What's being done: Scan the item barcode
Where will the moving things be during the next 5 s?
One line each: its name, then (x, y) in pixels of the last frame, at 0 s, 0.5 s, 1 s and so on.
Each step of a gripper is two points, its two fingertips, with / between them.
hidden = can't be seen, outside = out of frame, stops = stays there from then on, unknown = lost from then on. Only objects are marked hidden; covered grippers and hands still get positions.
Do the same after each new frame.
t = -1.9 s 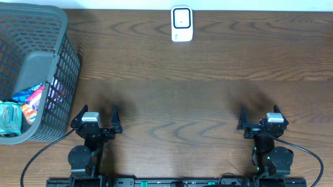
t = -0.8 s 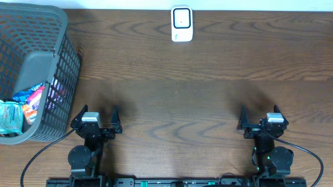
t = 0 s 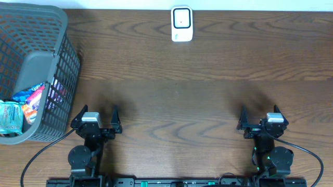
small orange tissue pack: (30, 113) (30, 113) (30, 113) (30, 113) hidden (30, 113) (30, 113) (30, 113) (32, 114) (35, 115) (37, 115)
robot's left gripper: (88, 106)/(115, 106) (88, 106)/(115, 106) (96, 105)/(122, 108) (97, 96)/(125, 109) (31, 52)/(74, 47) outside/(14, 57) outside/(18, 75) (27, 107)/(37, 91) (38, 108)/(46, 94) (20, 106)/(36, 81) (40, 111)/(50, 93)

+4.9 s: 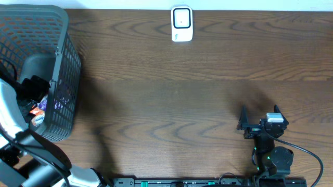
purple and red packet: (52, 98) (32, 72) (76, 55) (152, 42) (164, 70) (173, 94) stops
robot's left gripper: (35, 114)/(50, 91) (41, 91)/(42, 89) (13, 52)/(15, 49) (136, 42)/(139, 43) (171, 61)/(184, 63) (108, 29)/(136, 27) outside/(16, 73) (19, 116)/(34, 93) (32, 115)/(48, 98) (42, 114)/(43, 113) (35, 122)/(53, 105)

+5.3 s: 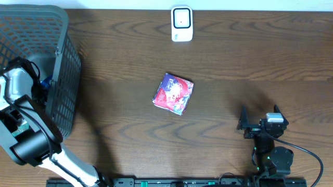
small orange tissue pack: hidden hidden hidden (164, 49) (201, 76) (229, 84) stops
blue Oreo packet: (35, 91) (35, 91) (35, 91) (35, 91) (35, 91) (35, 91) (35, 91) (35, 91) (35, 91) (30, 64) (20, 19)
robot's left gripper: (44, 117)/(45, 116) (24, 82)/(24, 80) (91, 26)/(92, 26) (176, 59)/(178, 60) (193, 71)/(205, 72) (161, 49)/(178, 48) (27, 55)/(39, 38) (35, 82)/(42, 58) (49, 89)/(51, 76) (43, 77)/(44, 75) (32, 22)/(34, 19)

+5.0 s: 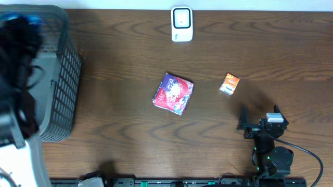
blue Oreo packet: (20, 19) (194, 54) (198, 88) stops
robot's left gripper: (32, 22)/(34, 19) (189, 54)/(192, 55) (188, 73)/(208, 78) (60, 33)/(86, 22) outside/(13, 74) (10, 122)/(20, 103) (13, 120)/(20, 102) (21, 113)/(21, 112) (10, 101)/(10, 100) (6, 116)/(14, 96) (1, 134)/(6, 113)

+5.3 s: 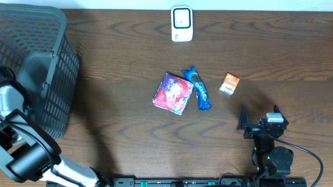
small orange tissue pack: (229, 84) (229, 84) (229, 84) (229, 84) (229, 84) (229, 84) (236, 84) stops
teal wipes packet: (16, 120) (16, 120) (24, 112) (4, 51) (143, 47) (208, 70) (214, 85) stops
robot's left gripper: (6, 132)/(11, 111) (13, 123)/(20, 109) (35, 104)/(35, 104) (0, 54)/(1, 53) (143, 47)/(144, 47) (204, 68)/(208, 69) (182, 55)/(199, 57) (51, 72)/(52, 71) (28, 104)/(28, 103) (29, 104)/(30, 103) (19, 98)/(32, 80)

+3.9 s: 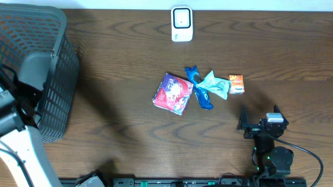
robot's left gripper: (24, 99)/(24, 98) (30, 105)/(31, 104) (19, 108)/(28, 91) (91, 75)/(117, 75) (107, 91)/(137, 90) (111, 93)/(138, 91) stops
robot's right gripper: (244, 106)/(273, 106) (244, 106)/(273, 106) (244, 106)/(273, 106) (244, 106)/(273, 106) (244, 106)/(273, 106) (243, 103)/(272, 101) (233, 113)/(258, 97) (231, 85)/(257, 79) (218, 80)/(237, 83) (207, 91)/(231, 94) (207, 91)/(231, 94)

